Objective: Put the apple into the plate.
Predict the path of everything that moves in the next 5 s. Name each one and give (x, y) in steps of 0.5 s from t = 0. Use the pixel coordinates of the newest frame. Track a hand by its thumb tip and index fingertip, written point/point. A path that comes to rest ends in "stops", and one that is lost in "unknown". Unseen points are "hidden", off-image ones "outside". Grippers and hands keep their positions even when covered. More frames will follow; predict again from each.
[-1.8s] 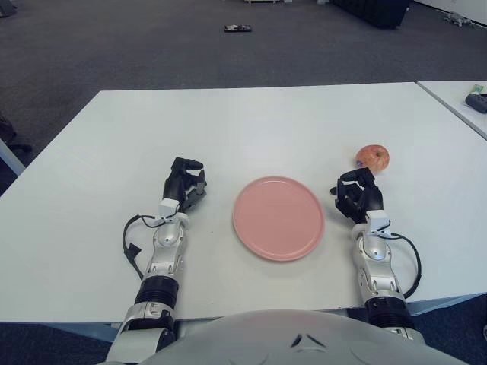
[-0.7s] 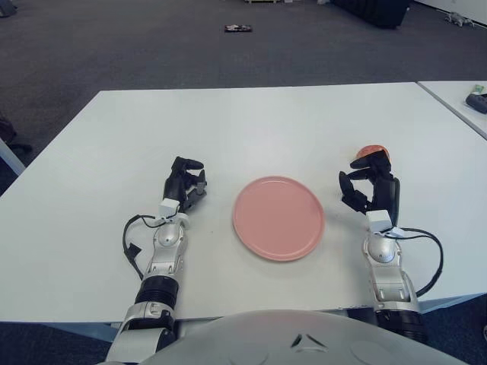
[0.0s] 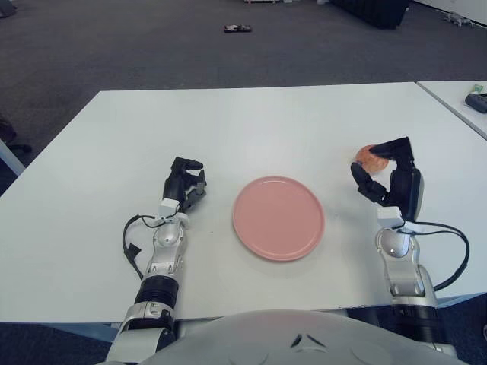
right robot hand: (353, 163)/(370, 150) (350, 150)/(385, 116) (348, 143)/(391, 96) (345, 144)/(385, 97) (348, 155)/(383, 116) (349, 163)/(381, 126) (348, 163)/(378, 129) (348, 163)/(377, 131) (343, 160)/(371, 132) (341, 161)/(365, 133) (339, 162)/(360, 135)

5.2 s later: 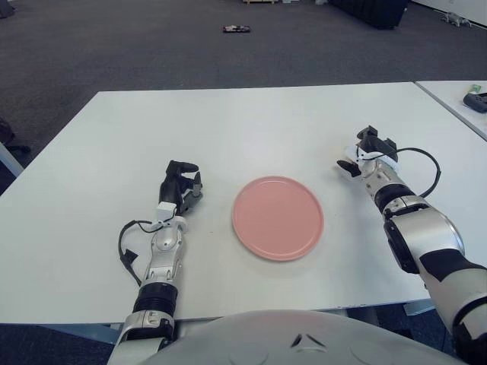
red apple: hidden hidden (360, 156) (354, 149) (351, 136) (348, 118) (323, 129) (298, 163) (291, 205) (295, 212) (299, 219)
right robot hand: (338, 162)/(358, 135) (339, 157)/(358, 140) (339, 154)/(354, 141) (335, 147)/(348, 133) (336, 133)/(347, 118) (342, 113)/(349, 98) (321, 140)/(318, 109) (301, 185)/(285, 150) (302, 230)/(272, 202) (296, 235)/(264, 194) (290, 239)/(256, 186)

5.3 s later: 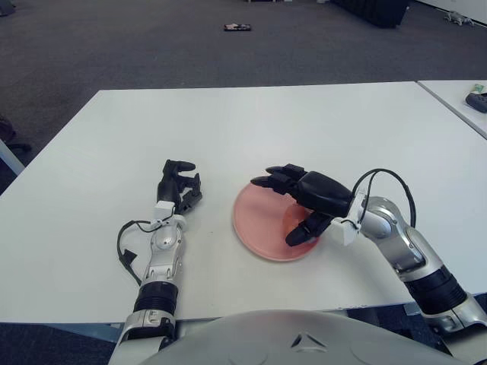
red apple: (302, 224) (304, 217) (301, 206) (303, 213) (303, 220) (298, 226) (299, 230) (303, 229) (298, 230) (299, 230) (302, 229)
right robot hand: (287, 242)/(251, 181) (285, 240)/(253, 171) (286, 239)/(253, 170) (288, 202)/(273, 137) (294, 170)/(294, 115) (321, 158)/(320, 133) (334, 158)/(335, 152) (329, 173)/(334, 170) (326, 178)/(332, 175) stops

